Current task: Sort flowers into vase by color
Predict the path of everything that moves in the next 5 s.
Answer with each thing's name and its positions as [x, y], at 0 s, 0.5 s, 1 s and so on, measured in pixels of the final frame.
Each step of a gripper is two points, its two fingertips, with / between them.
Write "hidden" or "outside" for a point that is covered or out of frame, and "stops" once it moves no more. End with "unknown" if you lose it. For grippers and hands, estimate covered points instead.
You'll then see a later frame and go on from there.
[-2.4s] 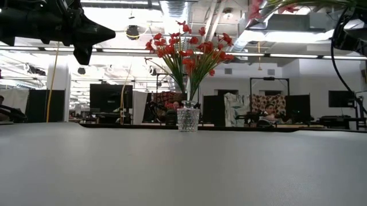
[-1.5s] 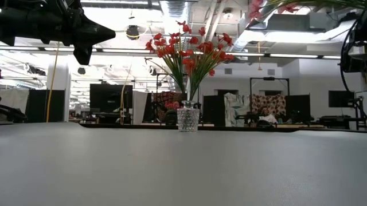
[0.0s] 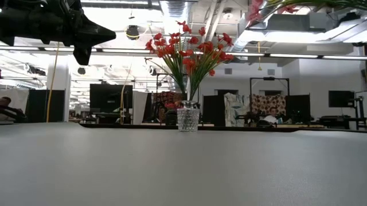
red artificial flower bunch: [302, 3] [302, 4] [302, 4] [299, 5] [302, 5] [314, 4] [322, 1] hidden hidden hidden hidden
robot's right gripper: outside outside/[306, 0] outside outside outside outside outside outside outside outside outside

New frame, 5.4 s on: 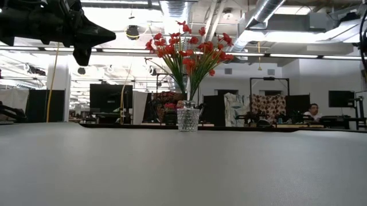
robot's left gripper: [116, 36]/[116, 36] [116, 36]/[116, 36] [116, 32]/[116, 32] [125, 30]/[125, 30] [131, 31]/[131, 31] [131, 44]/[131, 44] [131, 45]/[131, 45] [133, 55]/[133, 55] [124, 62]/[124, 62] [116, 65]/[116, 65] [110, 62]/[110, 62]
robot's right gripper: outside outside outside outside outside outside outside [278, 25]/[278, 25] [276, 41]/[276, 41] [288, 36]/[288, 37] [293, 42]/[293, 43]

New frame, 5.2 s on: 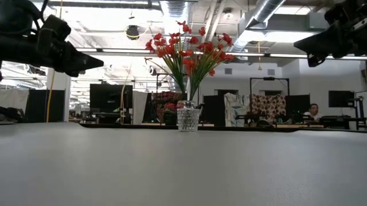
robot's right gripper: [294, 44]/[293, 44] [293, 64]/[293, 64] [295, 83]/[294, 84] [284, 63]/[284, 63] stops

